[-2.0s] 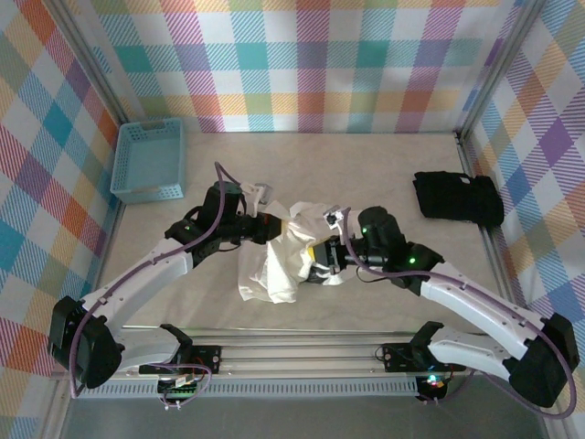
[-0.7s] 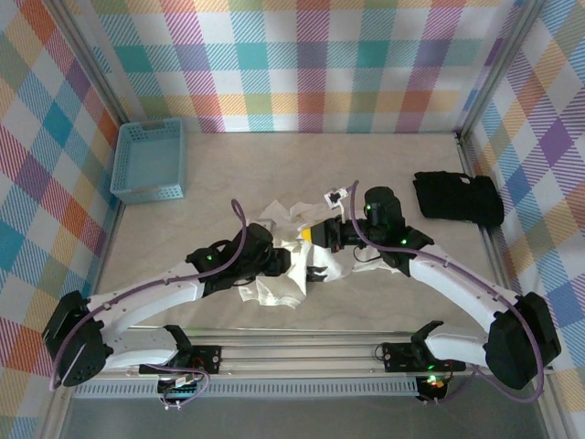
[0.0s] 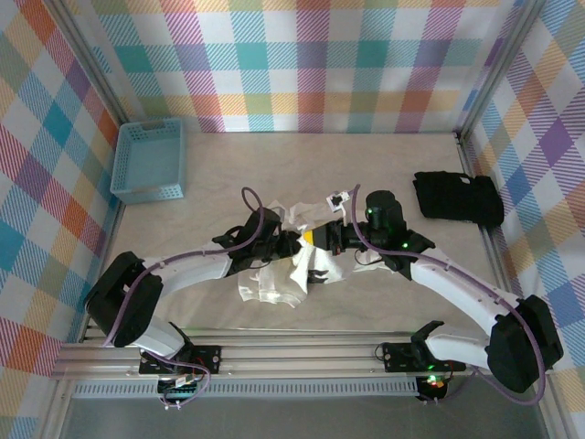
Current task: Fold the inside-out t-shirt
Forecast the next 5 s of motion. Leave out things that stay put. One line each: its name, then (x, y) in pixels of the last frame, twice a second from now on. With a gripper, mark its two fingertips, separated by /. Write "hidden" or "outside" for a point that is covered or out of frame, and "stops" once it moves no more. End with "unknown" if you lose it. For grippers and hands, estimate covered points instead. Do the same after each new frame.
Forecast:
robot's left gripper: (291, 244)/(299, 243) (289, 227)/(289, 227) (280, 224)/(280, 224) (271, 226)/(271, 226) (272, 231)/(282, 237) (306, 229)/(315, 237) (315, 228)/(315, 228) (314, 235)/(314, 235) (337, 272)/(339, 273) (309, 260)/(322, 266) (310, 271)/(312, 271)
robot's right gripper: (305, 235)/(305, 235) (321, 231)/(322, 231) (328, 225)/(328, 225) (333, 220)/(334, 220) (327, 219)/(327, 218) (327, 219)/(327, 218) (329, 221)/(329, 221) (335, 220)/(342, 218) (345, 232)/(359, 231) (338, 250)/(353, 250) (340, 255)/(341, 255)

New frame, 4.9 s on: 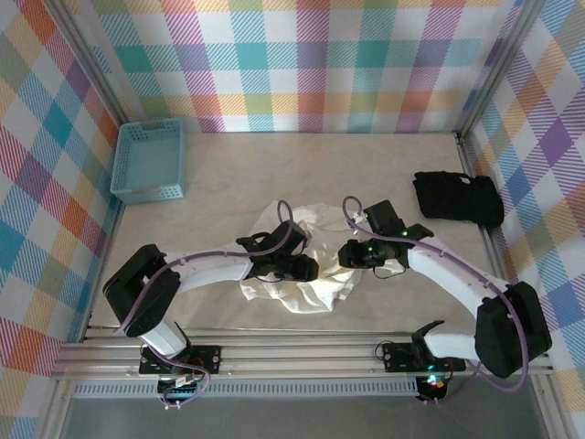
robot's left gripper: (305, 272)/(315, 273) (292, 217)/(292, 217) (280, 240)/(280, 241) (278, 243)/(278, 243) (261, 226)/(263, 227) (245, 239)/(256, 242) (278, 259)/(289, 264) (282, 248)/(291, 251) (280, 238)/(280, 238) (278, 247)/(283, 249) (292, 245)/(300, 249)
robot's right gripper: (339, 261)/(344, 261) (332, 215)/(332, 215) (327, 250)/(338, 244) (302, 261)/(311, 247) (289, 246)/(289, 245) (287, 237)/(287, 237) (288, 232)/(288, 232) (288, 231)/(288, 231) (295, 225)/(295, 225) (302, 221)/(302, 221) (302, 222)/(302, 222)

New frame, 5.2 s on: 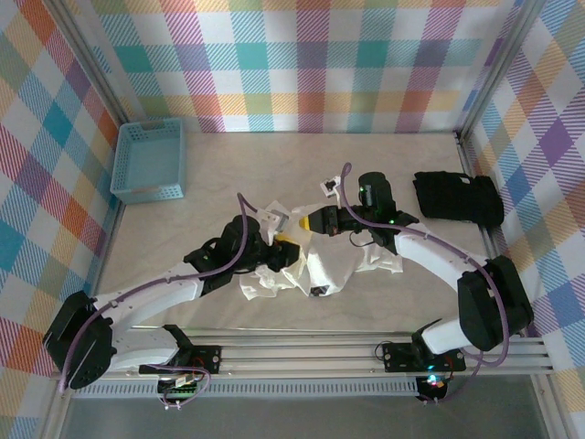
robot's left gripper: (292, 243)/(300, 248) (295, 237)/(300, 239) (288, 234)/(288, 234) (280, 239)/(280, 239) (276, 237)/(276, 237) (272, 236)/(272, 236) (257, 254)/(257, 254) (251, 261)/(255, 261) (251, 258)/(263, 260) (240, 251)/(256, 253) (260, 237)/(274, 251)
robot's right gripper: (301, 222)/(302, 222) (301, 222)/(301, 222) (308, 215)/(308, 215) (306, 212)/(311, 211) (308, 257)/(317, 251) (313, 249)/(314, 249) (315, 233)/(315, 233) (318, 233)/(318, 233) (317, 234)/(317, 233) (321, 230)/(322, 230) (330, 221)/(330, 221)

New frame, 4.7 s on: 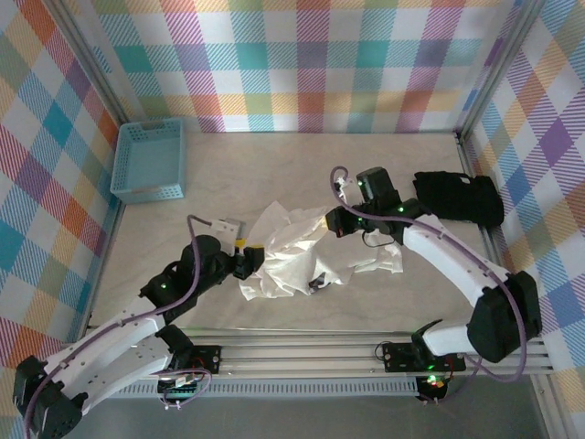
white printed t-shirt: (309, 249) (309, 249) (309, 249) (309, 249) (309, 249) (308, 248) (307, 246) (305, 243) (293, 240) (292, 233) (278, 214)
robot's left gripper: (244, 240)/(261, 246) (260, 233)/(270, 248) (272, 235)/(276, 249) (279, 241)/(280, 245) (280, 241)/(280, 243) (281, 238)/(281, 238) (271, 221)/(271, 221) (248, 196)/(248, 196) (209, 182)/(209, 182) (201, 186)/(201, 186) (159, 149)/(159, 149)
robot's right gripper: (326, 221)/(326, 221) (328, 220)/(329, 220) (327, 221)/(328, 221) (327, 220)/(327, 220) (327, 221)/(327, 221) (329, 220)/(329, 220) (345, 205)/(346, 205) (330, 203)/(342, 201) (346, 221)/(363, 219) (347, 229)/(353, 227) (388, 159)/(389, 159)

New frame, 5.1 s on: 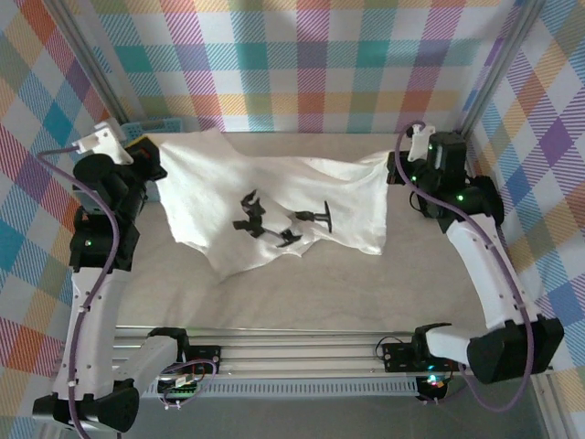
white printed t-shirt: (265, 200) (271, 228) (274, 240) (275, 241) (275, 241) (275, 241) (275, 241) (269, 233) (264, 233) stops
robot's left gripper: (146, 138)/(146, 138) (154, 190)/(154, 190) (169, 212)/(169, 212) (174, 216)/(174, 216) (174, 216)/(174, 216) (174, 216)/(174, 216) (174, 216)/(174, 216) (169, 210)/(169, 210) (136, 184)/(137, 184) (152, 192)/(153, 192) (156, 191)/(156, 191)
robot's right gripper: (391, 155)/(392, 155) (369, 249)/(370, 249) (343, 258)/(355, 258) (311, 259)/(327, 251) (336, 239)/(340, 238) (323, 253)/(335, 247) (330, 249)/(331, 249) (348, 218)/(349, 218) (346, 215)/(346, 215) (348, 220)/(356, 222) (339, 247)/(355, 242)

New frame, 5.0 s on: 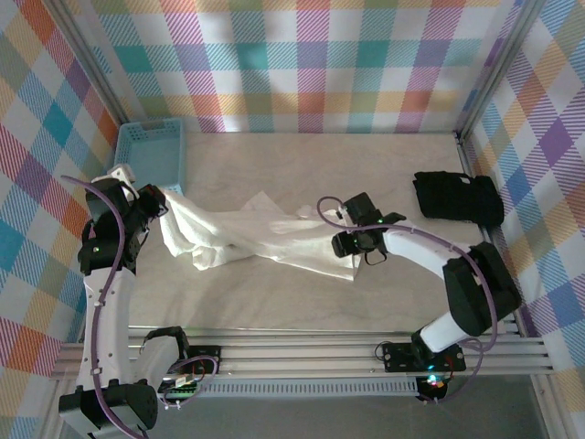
white printed t-shirt: (261, 234) (261, 234) (260, 233) (258, 231) (248, 209) (236, 185) (275, 193) (253, 163) (252, 172) (260, 193) (269, 214)
robot's left gripper: (156, 191)/(156, 191) (157, 191)/(157, 191) (157, 191)/(157, 191) (157, 191)/(157, 191) (136, 157)/(136, 157) (19, 101)/(19, 101) (119, 90)/(119, 90) (67, 89)/(67, 89) (0, 66)/(1, 66) (174, 56)/(174, 55) (205, 123)/(225, 116)
robot's right gripper: (339, 247)/(355, 242) (340, 239)/(352, 234) (349, 237)/(353, 235) (348, 234)/(348, 233) (380, 158)/(381, 158) (467, 123)/(468, 122) (427, 111)/(427, 111) (458, 122)/(459, 122) (494, 129)/(495, 129) (420, 91)/(421, 91) (367, 134)/(378, 135)

